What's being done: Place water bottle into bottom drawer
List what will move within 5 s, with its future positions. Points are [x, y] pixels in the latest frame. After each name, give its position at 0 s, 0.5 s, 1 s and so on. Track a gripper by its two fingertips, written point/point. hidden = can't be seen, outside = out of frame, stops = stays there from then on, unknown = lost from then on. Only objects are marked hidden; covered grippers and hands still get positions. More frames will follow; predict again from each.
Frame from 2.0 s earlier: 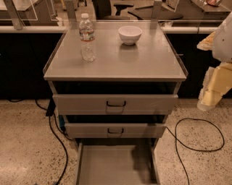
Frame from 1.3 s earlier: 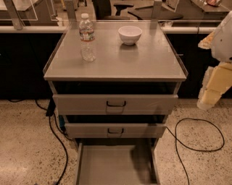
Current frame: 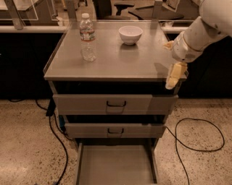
clear plastic water bottle: [87, 39] [87, 39] [87, 39] [87, 39] [87, 39] [87, 39] [87, 39] [71, 49] [63, 59] [57, 58] [57, 58]
gripper with yellow fingers: [164, 46]/[169, 87] [149, 40]/[154, 77] [137, 29]/[143, 66] [130, 21]/[137, 59] [123, 23]/[130, 60] [111, 26]/[118, 62] [94, 29]/[103, 65] [84, 32]/[91, 64] [81, 33]/[86, 63] [78, 35]/[85, 65] [69, 39]/[80, 70]

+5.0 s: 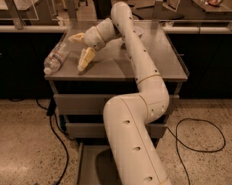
clear plastic water bottle: [57, 58] [59, 58] [64, 58] [71, 58] [73, 59] [73, 59] [74, 60] stops
gripper with yellow fingers: [69, 39]/[80, 70] [58, 39]/[72, 71] [50, 43]/[65, 72] [43, 47]/[59, 74] [41, 46]/[58, 74] [42, 42]/[59, 74] [45, 42]/[59, 71] [48, 44]/[50, 69] [54, 36]/[52, 63] [64, 26]/[62, 57] [77, 25]/[76, 57]

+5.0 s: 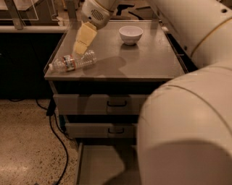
gripper with yellow fingers: [77, 25]/[76, 57] [82, 40]/[84, 76] [84, 44]/[87, 82] [77, 40]/[83, 77] [68, 37]/[77, 70] [63, 42]/[74, 73] [58, 47]/[70, 76] [58, 53]/[68, 75] [59, 59]/[63, 72] stops

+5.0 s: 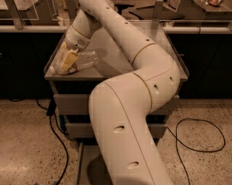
clear plastic water bottle: [76, 63] [68, 49] [71, 46] [79, 47] [95, 60] [104, 67] [114, 68] [112, 72] [105, 85] [96, 121] [97, 152]
gripper with yellow fingers: [59, 59]/[63, 71] [49, 50]/[53, 61] [49, 48]/[52, 60] [53, 50]/[57, 63] [67, 64]/[70, 78] [75, 70]/[79, 86] [84, 72]/[91, 88] [82, 76]/[89, 92] [76, 89]/[83, 104] [70, 123]/[75, 139] [74, 156]/[78, 169]

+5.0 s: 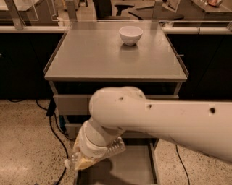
clear plastic water bottle: [97, 152] [106, 171] [108, 175] [112, 178] [121, 183] [112, 174] [109, 175] [111, 182] [110, 182] [108, 175] [109, 165]
gripper with yellow fingers: [74, 156]/[78, 169] [87, 174]/[90, 184] [90, 178]/[92, 184] [93, 180]/[95, 184] [102, 182]/[103, 184] [94, 169]/[94, 180] [94, 170]/[93, 183] [94, 178]/[94, 184] [93, 179]/[94, 184] [93, 172]/[94, 182] [94, 162]/[96, 174]

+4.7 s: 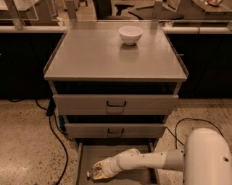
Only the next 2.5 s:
clear plastic water bottle: [108, 169] [109, 163] [111, 160] stops
gripper with yellow fingers: [93, 167]/[94, 178] [95, 160]/[96, 171] [97, 158]/[98, 168] [98, 158]/[100, 168] stops

